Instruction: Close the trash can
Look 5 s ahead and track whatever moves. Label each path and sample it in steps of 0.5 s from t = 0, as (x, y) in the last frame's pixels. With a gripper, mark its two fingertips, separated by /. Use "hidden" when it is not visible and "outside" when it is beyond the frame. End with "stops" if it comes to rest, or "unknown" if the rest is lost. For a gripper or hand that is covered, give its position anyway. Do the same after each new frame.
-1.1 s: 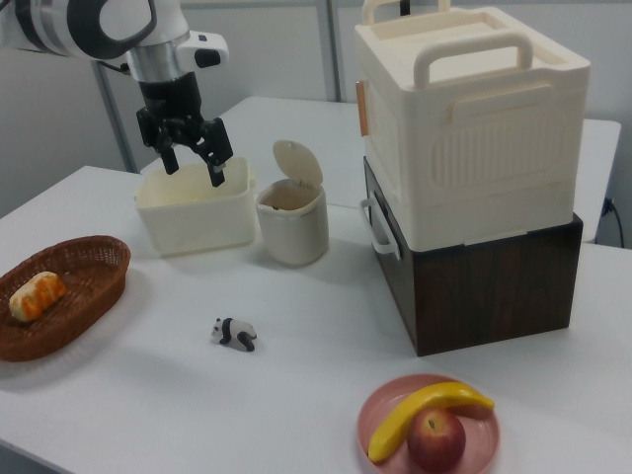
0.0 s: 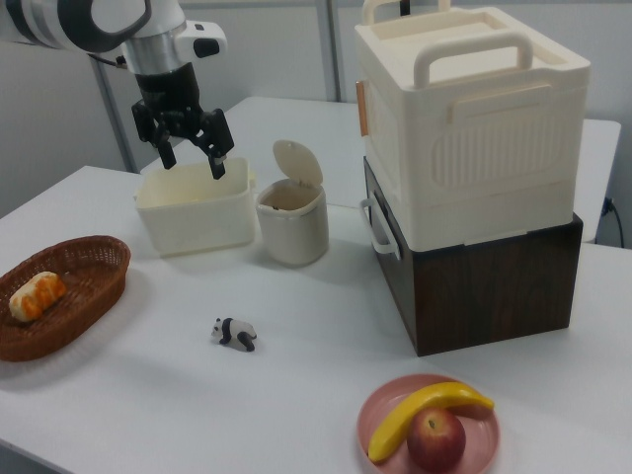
gripper: (219, 175)/(174, 167) (216, 156)/(203, 153) (225, 131)/(225, 131) (263, 117)/(263, 117) (294, 111)/(294, 111) (310, 129)/(310, 129) (310, 130)/(310, 130) (307, 137)/(307, 137) (308, 141)/(307, 141) stops

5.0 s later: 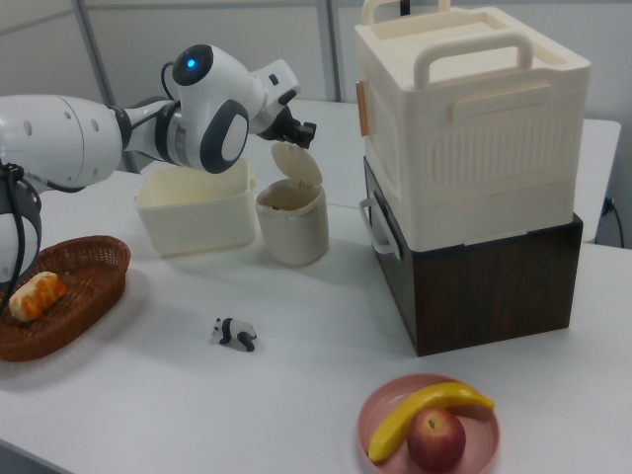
white trash can lid: (297, 165) (296, 168) (293, 175) (292, 182) (291, 189) (290, 193) stops
gripper: (307, 144)/(307, 144) (299, 147)/(299, 147) (293, 163)/(293, 163) (288, 177)/(287, 177) (286, 187)/(286, 187) (287, 202)/(287, 202) (288, 205)/(287, 204) (288, 203)/(288, 203) (271, 167)/(268, 166) (237, 178)/(206, 175) (208, 176)/(165, 166)

